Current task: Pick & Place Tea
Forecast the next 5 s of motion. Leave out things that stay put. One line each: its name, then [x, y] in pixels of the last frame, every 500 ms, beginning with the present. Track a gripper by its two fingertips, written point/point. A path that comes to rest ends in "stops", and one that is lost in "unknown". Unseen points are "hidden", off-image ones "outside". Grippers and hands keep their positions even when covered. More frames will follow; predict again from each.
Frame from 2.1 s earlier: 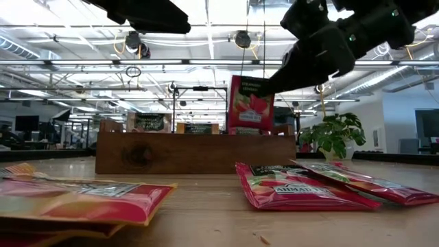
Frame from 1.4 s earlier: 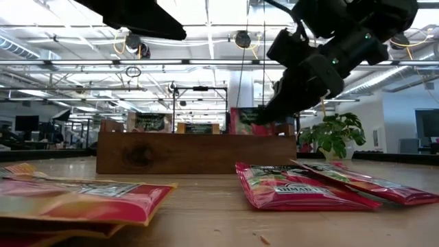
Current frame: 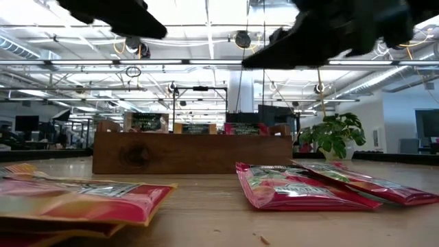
orange mango tea packet: [72, 199] [72, 199] [72, 199] [72, 199] [69, 197] [61, 191] [56, 186] [54, 184] [63, 183] [86, 181] [109, 179]
orange mango tea packet: [45, 214] [45, 214] [45, 214] [45, 214] [42, 212] [35, 208] [30, 204] [29, 199] [30, 195] [37, 191] [43, 186]
orange mango tea packet: [21, 232] [21, 232] [21, 232] [21, 232] [19, 229] [13, 223] [10, 218] [10, 213] [12, 209] [17, 204] [23, 199]
robot's left gripper: [166, 33]/[151, 22] [61, 25]/outside outside outside [14, 107]/outside [11, 133]/outside [43, 144]/outside [54, 127]/outside [46, 130]/outside [66, 131]/outside [69, 107]/[60, 110]
robot's right gripper: [247, 56]/[242, 59] [263, 46]/[250, 49] [145, 93]/[143, 93] [145, 133]/[145, 133] [115, 157]/[115, 157] [114, 206]/[114, 206] [116, 206]/[116, 206] [114, 202]/[114, 202] [109, 188]/[109, 188] [106, 172]/[106, 172] [111, 184]/[111, 184]

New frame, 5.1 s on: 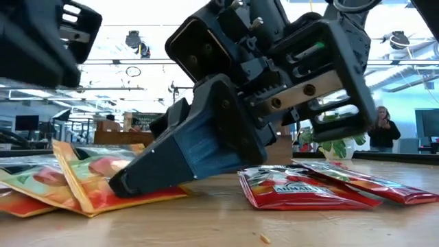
wooden tea box: [193, 151] [193, 151] [193, 151] [193, 151] [196, 151] [202, 151] [211, 151] stops
orange mango tea packet: [113, 178] [106, 176] [99, 175] [99, 176] [98, 177] [93, 174] [75, 130] [50, 57] [45, 58] [83, 68] [105, 65]
orange mango tea packet: [45, 185] [38, 183] [33, 182] [33, 182] [32, 182] [25, 183] [3, 179] stops
orange mango tea packet: [24, 198] [18, 195] [14, 193] [14, 193] [13, 193] [13, 193] [20, 192] [29, 191] stops
red strawberry tea packet: [366, 183] [370, 184] [374, 185] [374, 185] [375, 185] [379, 186] [390, 188] [386, 187] stops
beige vanilla tea packet: [146, 137] [146, 137] [146, 137] [148, 137] [150, 137] [154, 137] [160, 137] stops
robot's left gripper: [84, 76]/[66, 75] [110, 129]/[110, 113] [96, 165]/[95, 153] [113, 157]/[112, 144] [101, 168]/[98, 155] [102, 175]/[101, 174] [87, 92]/[86, 92] [54, 18]/[54, 18] [37, 64]/[37, 64] [105, 33]/[105, 33] [117, 46]/[117, 46]
robot's right gripper: [113, 188]/[113, 188] [110, 212]/[110, 212] [113, 219]/[113, 219] [114, 220]/[114, 220] [111, 217]/[111, 217] [109, 215]/[109, 215] [102, 175]/[100, 175] [104, 34]/[104, 48] outside/[103, 9] [104, 22]/[112, 42] [108, 32]/[109, 36]

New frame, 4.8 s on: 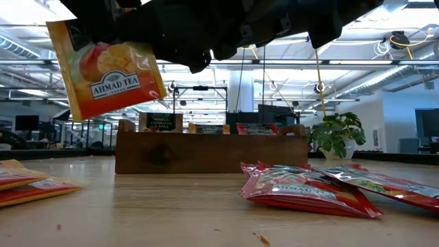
orange mango tea packet: [106, 66] [102, 65] [141, 55] [209, 39] [264, 27] [263, 33] [261, 39] [260, 42] [258, 46] [248, 61] [223, 77]
robot's left gripper: [117, 45]/[117, 45] [120, 47]/[118, 45] [125, 8]/outside outside outside [235, 8]/outside [253, 20]/[255, 7] [253, 25]/[253, 24] [250, 32]/[250, 32] [246, 39]/[246, 39] [207, 60]/[207, 60]
robot's right gripper: [107, 30]/[112, 43] [108, 34]/[108, 34] [131, 29]/[131, 29] outside [273, 10]/[273, 10] [269, 29]/[269, 29] [266, 29]/[266, 29] [265, 25]/[265, 25] [268, 27]/[265, 30] [267, 27]/[261, 39] [269, 18]/[262, 32]

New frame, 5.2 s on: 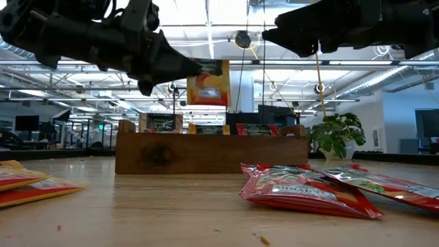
orange mango tea packet: [209, 82] [207, 111] [211, 110] [208, 120] [206, 130] [204, 140] [204, 147] stops
robot's left gripper: [201, 70]/[201, 70] [200, 100]/[200, 100] [204, 96]/[204, 96] [202, 106]/[202, 106] [199, 118]/[199, 118] [201, 100]/[204, 93] [163, 21]/[156, 7] outside outside outside outside
robot's right gripper: [269, 17]/[262, 31] [269, 16]/[262, 30] [269, 16]/[261, 30] [269, 16]/[261, 30] [269, 15]/[261, 30] [268, 15]/[261, 29] [274, 6]/[262, 23] [273, 19]/[263, 32] [118, 39]/[118, 40] [50, 83]/[50, 83] outside

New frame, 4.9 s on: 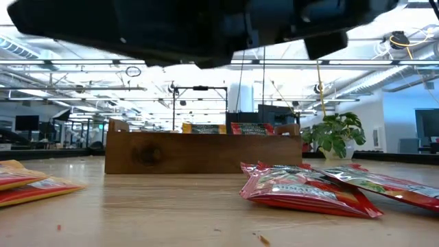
orange mango tea packet: [3, 176] [6, 179] [9, 185] [7, 187] [7, 187] [7, 187] [7, 187] [7, 185] stops
orange mango tea packet: [29, 191] [32, 191] [35, 190] [34, 189] [34, 189] [34, 189] [34, 189] [36, 189] stops

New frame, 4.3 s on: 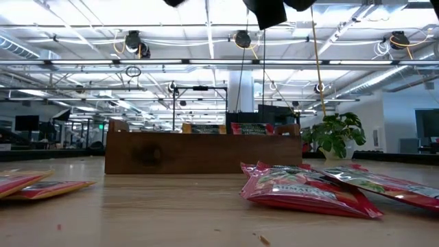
beige vanilla tea packet: hidden hidden hidden hidden hidden hidden [113, 5] hidden hidden [302, 12] [305, 7]
robot's left gripper: outside outside outside outside outside outside outside outside outside [205, 70]/[205, 71] outside
robot's right gripper: outside outside outside outside outside outside outside outside outside [294, 12]/[293, 12] outside

